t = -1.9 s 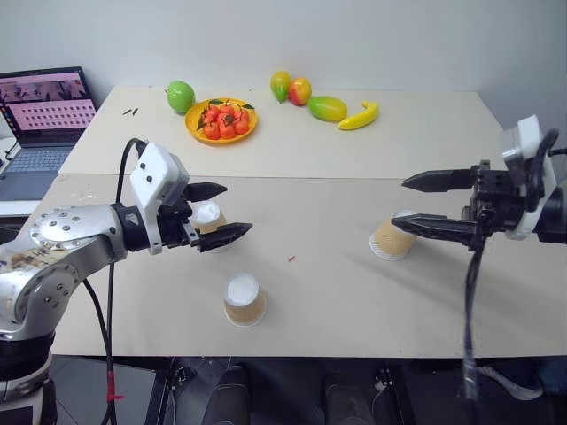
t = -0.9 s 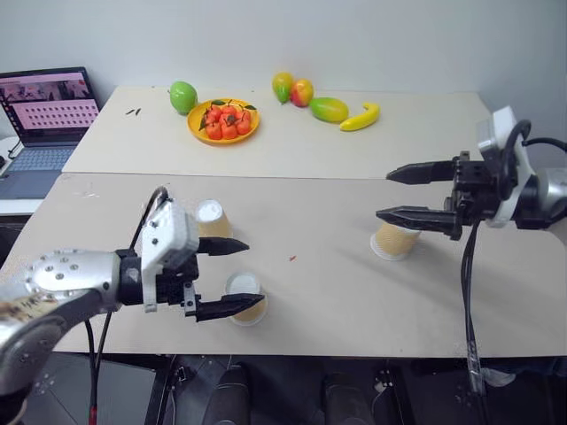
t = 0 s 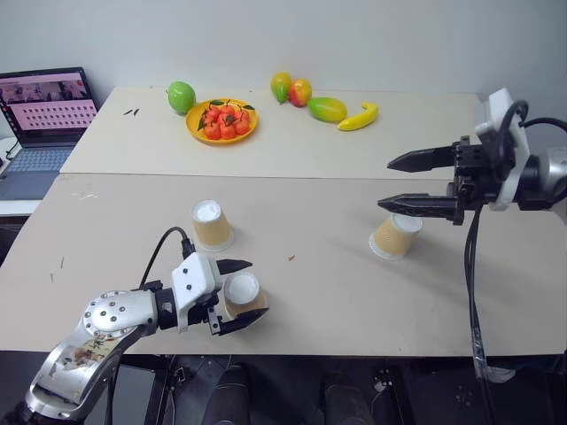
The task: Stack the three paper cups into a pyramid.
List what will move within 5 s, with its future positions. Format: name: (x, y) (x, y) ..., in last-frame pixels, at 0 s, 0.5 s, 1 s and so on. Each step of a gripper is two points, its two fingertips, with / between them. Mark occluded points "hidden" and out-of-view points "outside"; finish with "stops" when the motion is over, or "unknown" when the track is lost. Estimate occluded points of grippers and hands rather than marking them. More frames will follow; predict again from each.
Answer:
brown paper cup: (245, 299) (248, 290) (289, 251) (315, 233) (331, 252) stops
left gripper: (253, 264)/(269, 308) (255, 260)/(268, 289) (299, 221)/(309, 251) (330, 206)/(338, 232) (349, 228)/(354, 256) (366, 189)/(377, 225) (352, 101)/(376, 145) (190, 119)/(229, 152) (178, 237)/(214, 263) (174, 232)/(211, 252) (177, 224)/(213, 242)
right gripper: (387, 166)/(377, 203) (389, 167)/(378, 205) (390, 172)/(377, 209) (396, 170)/(377, 208) (405, 171)/(382, 208) (405, 169)/(383, 205) (400, 174)/(381, 210) (382, 179)/(372, 217) (379, 175)/(377, 212) (391, 159)/(390, 197) (395, 147)/(393, 186)

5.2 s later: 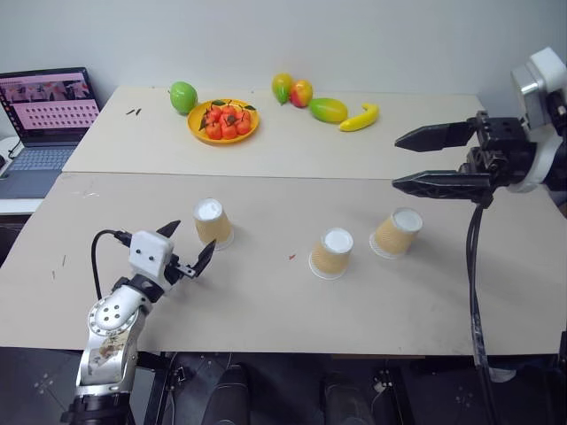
brown paper cup: (212, 226) (212, 223) (218, 219) (264, 253) (290, 263) (296, 257) stops
left gripper: (181, 220)/(216, 238) (196, 200)/(229, 218) (204, 199)/(235, 212) (255, 228)/(282, 255) (286, 238)/(307, 269) (294, 233)/(313, 263) (294, 217)/(313, 248) (296, 185)/(317, 221) (290, 157)/(313, 196) (253, 148)/(282, 181) (252, 195)/(271, 233)
right gripper: (394, 143)/(392, 183) (405, 146)/(400, 185) (409, 153)/(404, 192) (408, 153)/(400, 191) (423, 150)/(414, 190) (435, 150)/(424, 191) (437, 147)/(425, 189) (432, 148)/(420, 189) (432, 161)/(420, 198) (454, 224)/(432, 243) (419, 227)/(398, 244)

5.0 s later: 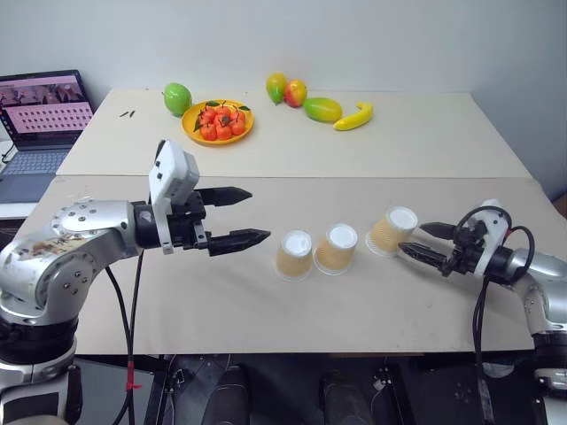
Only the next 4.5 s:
brown paper cup: (394, 235) (390, 231) (385, 226) (368, 214) (340, 199) (327, 211) (326, 225) (328, 227) stops
left gripper: (252, 195)/(271, 233) (248, 197)/(269, 234) (244, 200)/(267, 236) (249, 205)/(271, 242) (258, 214)/(279, 251) (261, 218)/(281, 254) (260, 216)/(281, 252) (261, 212)/(282, 248) stops
right gripper: (419, 227)/(398, 244) (409, 217)/(388, 236) (399, 206)/(378, 227) (379, 190)/(359, 217) (349, 168)/(332, 206) (332, 180)/(320, 220) (326, 193)/(317, 233) (319, 189)/(317, 227) (323, 181)/(320, 219) (341, 175)/(341, 216)

